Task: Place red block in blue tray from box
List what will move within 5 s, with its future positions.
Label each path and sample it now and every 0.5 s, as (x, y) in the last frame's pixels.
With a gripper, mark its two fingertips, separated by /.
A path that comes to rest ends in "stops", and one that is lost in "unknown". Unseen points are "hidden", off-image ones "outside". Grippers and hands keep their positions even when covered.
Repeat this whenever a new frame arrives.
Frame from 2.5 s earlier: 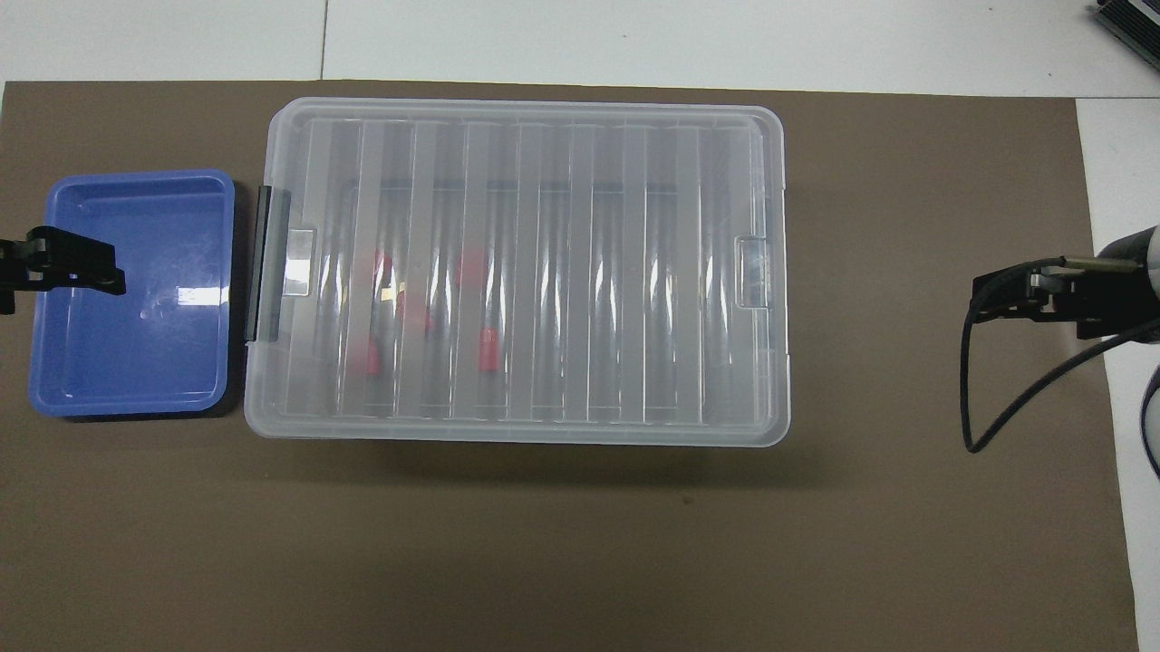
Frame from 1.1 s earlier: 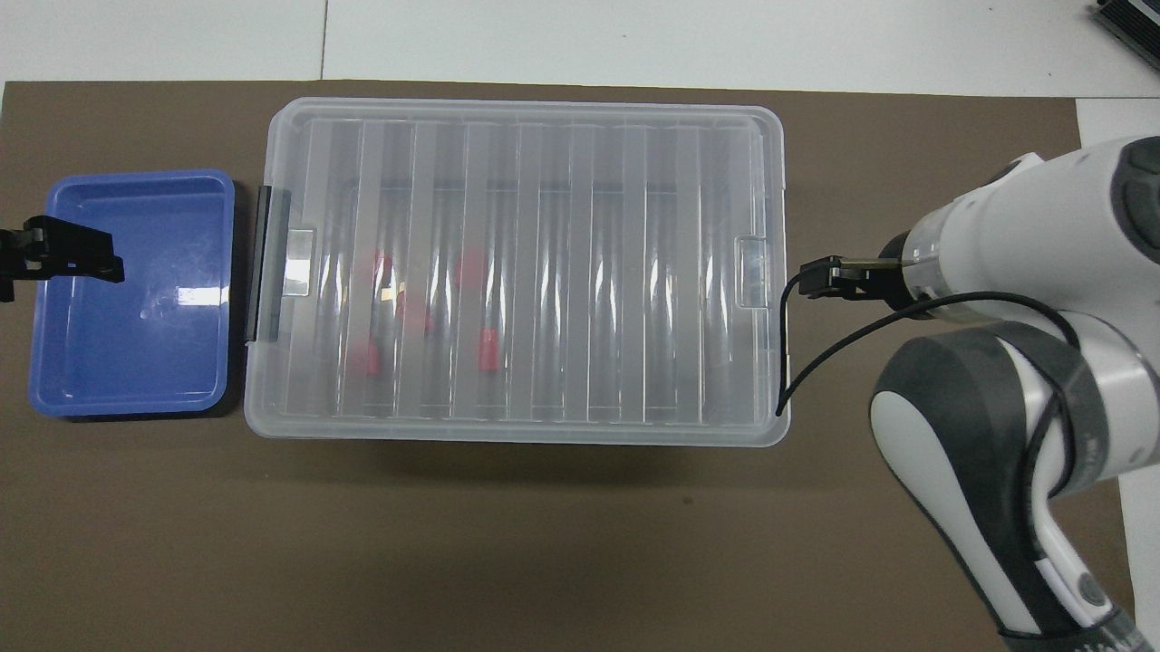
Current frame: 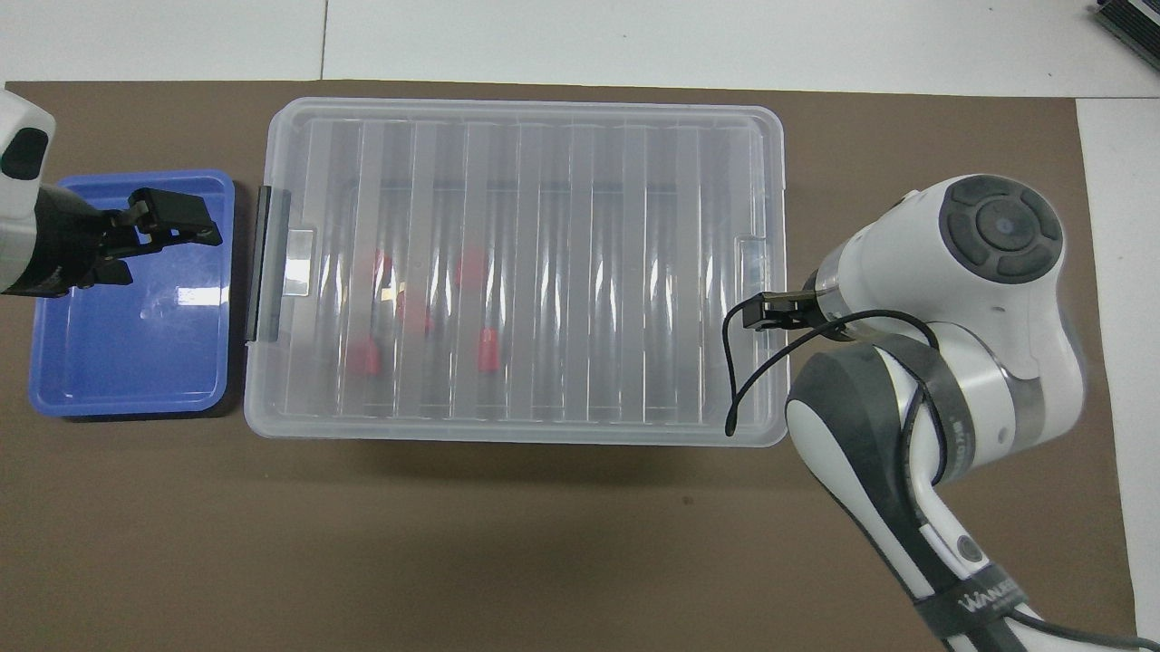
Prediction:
clear plastic box lid: (522, 270) (573, 270) (633, 272) (678, 273) (710, 273) (721, 273) stops
robot's left gripper: (208, 232)/(126, 269) (296, 235)/(216, 267) (328, 212)/(256, 250) (341, 209)/(273, 251) (367, 244)/(302, 283) (373, 249)/(308, 287) (413, 261)/(353, 293) (415, 267)/(358, 296) (424, 283)/(368, 311) (454, 294)/(400, 322) (452, 299)/(402, 324)
robot's right gripper: (836, 321)/(764, 322) (893, 305)/(823, 317) (949, 302)/(883, 324) (994, 303)/(932, 334) (1018, 304)/(957, 336) (1027, 308)/(966, 340) (1055, 331)/(981, 354) (962, 343)/(881, 347) (962, 315)/(874, 308) (1020, 311)/(925, 298) (1043, 307)/(951, 287)

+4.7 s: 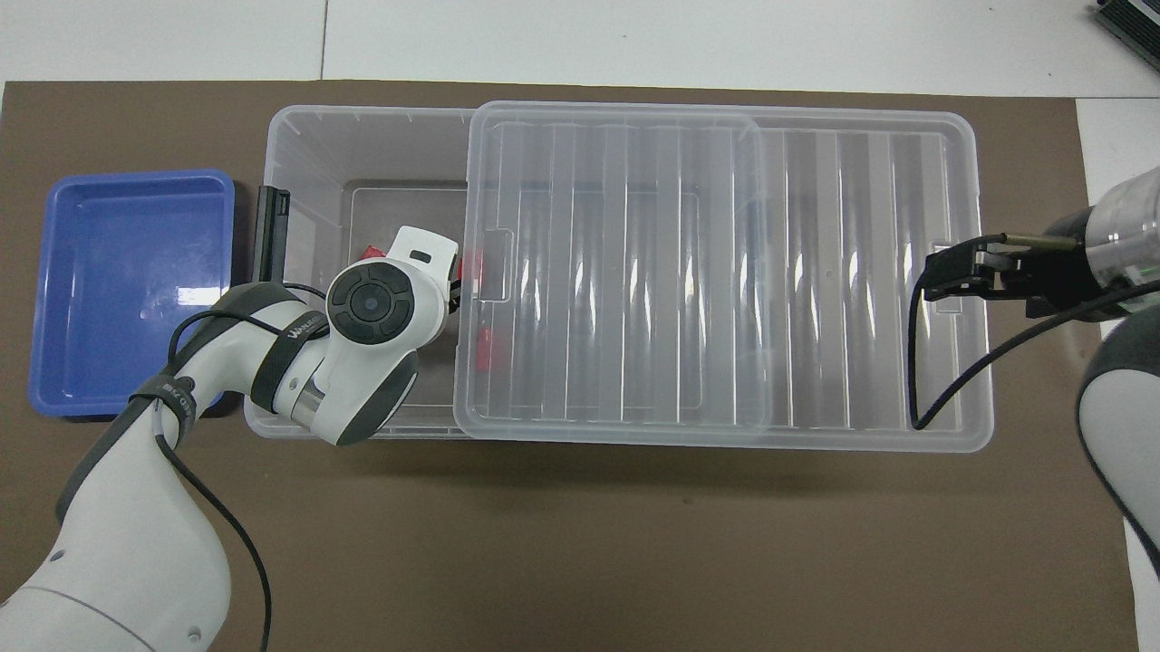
red block: hidden hidden hidden hidden hidden (335, 264) (299, 268) (258, 272) (224, 275) (219, 275) (214, 275)
robot's left gripper: (455, 297)/(402, 324) (443, 303)/(411, 318) (436, 306)/(415, 315) (432, 295)/(413, 309) (415, 286)/(399, 304) (343, 249)/(326, 272) (277, 258)/(251, 277) (277, 258)/(251, 277) (245, 264)/(216, 280) stops
robot's right gripper: (1028, 305)/(933, 290) (1048, 309)/(955, 289) (1055, 312)/(960, 297) (1054, 314)/(959, 308) (1054, 314)/(959, 308) (1053, 313)/(964, 307) (1029, 287)/(1018, 286) (1036, 271)/(1035, 271) stops

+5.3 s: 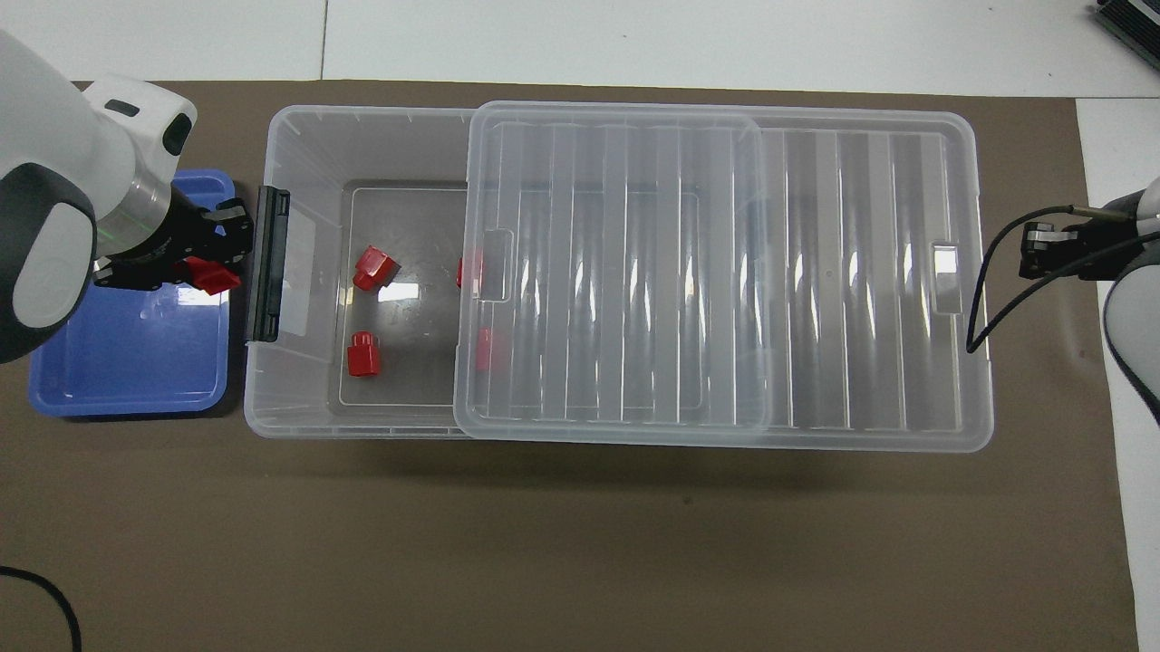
red block: (210, 275) (207, 275) (202, 275) (198, 275) (194, 275) (190, 274) (186, 274) (182, 274) (144, 272) (18, 268) (18, 268)
robot's left gripper: (231, 264)/(200, 277) (229, 264)/(197, 276) (229, 264)/(197, 276) (222, 265)/(189, 275) (220, 266)/(187, 274) (217, 266)/(184, 274) (212, 267)/(178, 273) (212, 267)/(178, 273) (205, 268)/(172, 272) (2, 284)/outside (35, 280)/(1, 277)

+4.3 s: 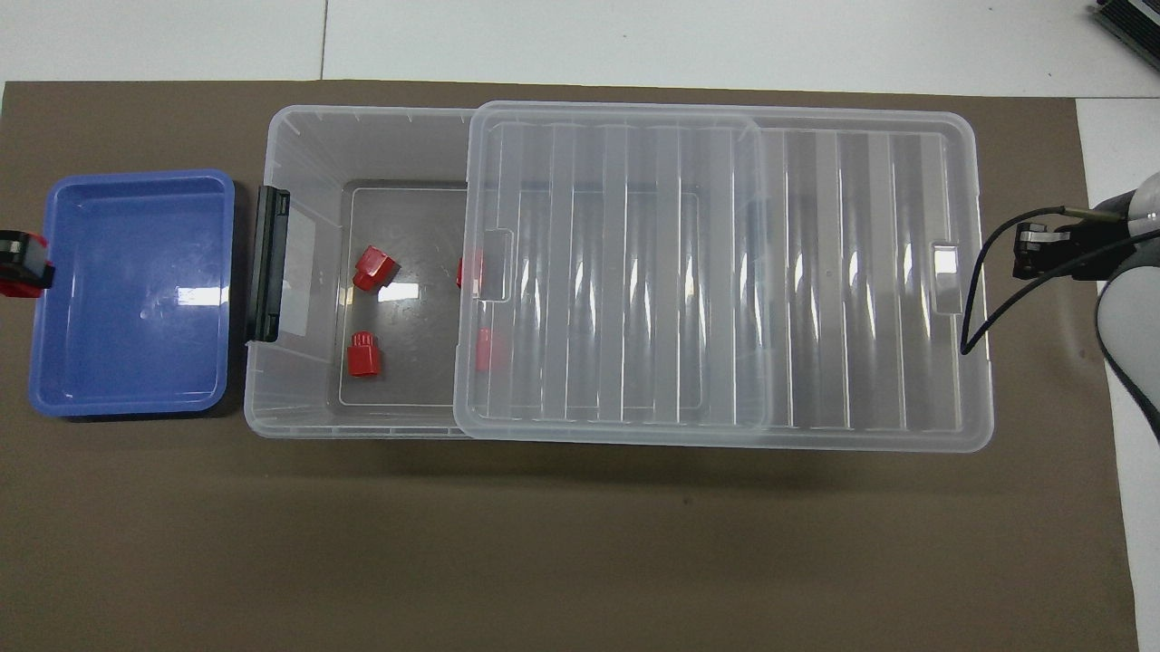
clear plastic box lid: (721, 273) (721, 273) (721, 273) (721, 273) (721, 273) (681, 272) (616, 271) (556, 270) (522, 270) stops
red block: (18, 268) (18, 268) (17, 268) (12, 269) (39, 266) (83, 264) (139, 277) (157, 279) (164, 279) stops
robot's left gripper: (42, 276)/(7, 275) (36, 280)/(2, 277) (35, 280)/(0, 278) (25, 282)/outside (59, 269)/(27, 268) (89, 268)/(61, 269) (159, 283)/(135, 287) (170, 282)/(146, 285) (178, 280)/(154, 284) stops
robot's right gripper: (1021, 269)/(1021, 269) (1021, 270)/(1020, 269) (1019, 274)/(1018, 274) (1020, 282)/(1019, 282) (1000, 279)/(1000, 279) (947, 275)/(946, 275) (876, 282)/(876, 282) (820, 294)/(819, 294) (790, 302)/(789, 302) (791, 303)/(790, 303) (838, 315)/(837, 315)

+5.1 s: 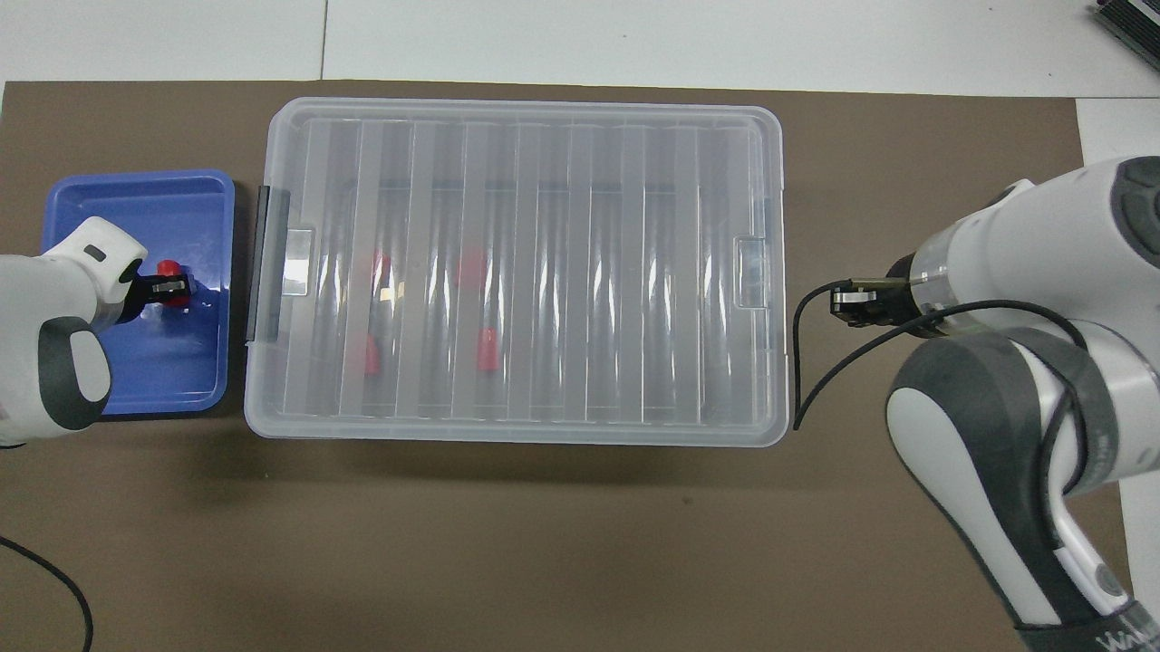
robot's left gripper: (188, 283)/(156, 288) (173, 278)/(137, 283) (78, 270)/(33, 276) (46, 286)/outside (54, 297)/outside (84, 329)/outside (113, 317)/(8, 313) (115, 307)/(16, 308) (132, 311)/(34, 310) (120, 311)/(19, 311) (113, 310)/(12, 310)
robot's right gripper: (857, 317)/(856, 317) (951, 320)/(897, 310) (1068, 316)/(974, 294) (1091, 305)/(992, 285) (1083, 314)/(984, 297) (1082, 314)/(983, 298) (1078, 314)/(980, 299) (1078, 314)/(979, 300) (1076, 316)/(978, 302) (1074, 322)/(976, 307) (1072, 325)/(975, 310)

